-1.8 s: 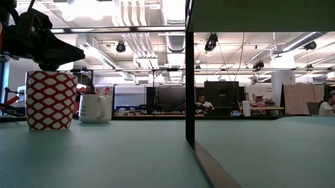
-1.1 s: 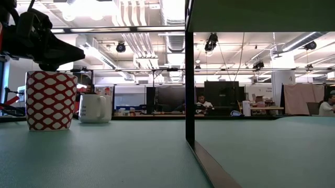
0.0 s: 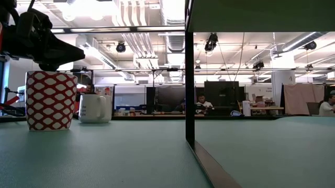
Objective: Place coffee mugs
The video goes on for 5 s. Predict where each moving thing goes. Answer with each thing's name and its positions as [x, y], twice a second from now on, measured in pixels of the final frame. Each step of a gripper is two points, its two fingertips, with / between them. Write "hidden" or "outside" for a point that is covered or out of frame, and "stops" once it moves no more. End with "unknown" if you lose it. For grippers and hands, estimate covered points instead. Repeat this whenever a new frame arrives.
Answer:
robot's left gripper: [83, 56]/[82, 53] [83, 56]/[82, 53] [83, 56]/[82, 53] [84, 33]/[83, 29] [79, 19]/[79, 14] [77, 16]/[77, 10] [77, 16]/[77, 10] [78, 18]/[77, 12] [78, 19]/[77, 13] [87, 31]/[87, 25] [92, 34]/[92, 29]
robot's right gripper: outside outside outside outside outside outside outside outside outside [279, 27]/[278, 30] [279, 28]/[278, 31]

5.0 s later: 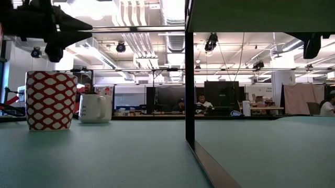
white mug with lettering: [95, 109] [95, 109] [95, 109] [95, 109] [95, 109] [99, 104] [115, 80] hidden hidden hidden hidden
robot's left gripper: [92, 34]/[92, 29] [80, 56]/[82, 55] [94, 85]/[95, 84] [108, 82]/[111, 81] [103, 100]/[107, 100] [107, 110]/[107, 110] [121, 82]/[121, 82] [136, 44]/[136, 44] outside outside outside

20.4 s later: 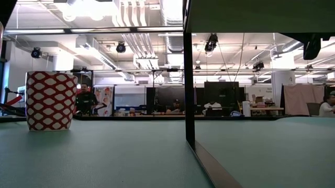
red and white mug: [1, 39] [1, 39] [1, 39] [1, 39] [1, 39] [4, 49] [9, 65] [18, 60] [30, 36] [32, 23] hidden

